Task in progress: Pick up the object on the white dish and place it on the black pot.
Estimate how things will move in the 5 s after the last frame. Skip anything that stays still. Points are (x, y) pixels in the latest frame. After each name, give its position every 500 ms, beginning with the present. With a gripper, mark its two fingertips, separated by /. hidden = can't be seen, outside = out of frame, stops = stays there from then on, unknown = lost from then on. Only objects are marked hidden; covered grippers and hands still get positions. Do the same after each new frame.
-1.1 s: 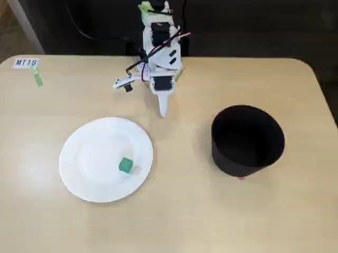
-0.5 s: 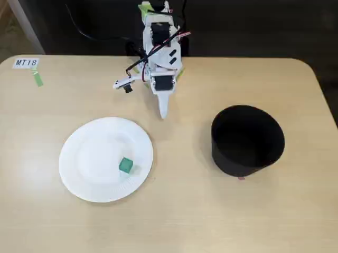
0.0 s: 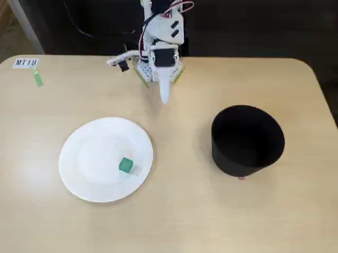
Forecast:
small green cube: (126, 165) (126, 165) (126, 165) (126, 165) (126, 165) (126, 165) (126, 165) hidden (174, 142) (234, 134) (252, 139)
gripper: (165, 103)/(165, 103) (167, 105)/(167, 105) (147, 132)/(147, 132) (139, 144)/(134, 155) (132, 148)/(119, 170) (130, 157)/(120, 179) (127, 163)/(124, 169) (128, 154)/(126, 161) (177, 137)/(177, 144) (234, 127)/(238, 134) (253, 138)/(258, 144)

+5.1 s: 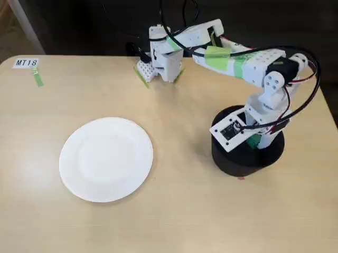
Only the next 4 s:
small green cube: (253, 140) (250, 144) (249, 147) stops
gripper: (252, 139)/(257, 145) (253, 138)/(266, 151) (248, 128)/(248, 129) (234, 85)/(234, 85) (184, 27)/(184, 27) (162, 88)/(162, 88) (162, 115)/(162, 115) (163, 119)/(163, 119) (163, 119)/(163, 119)

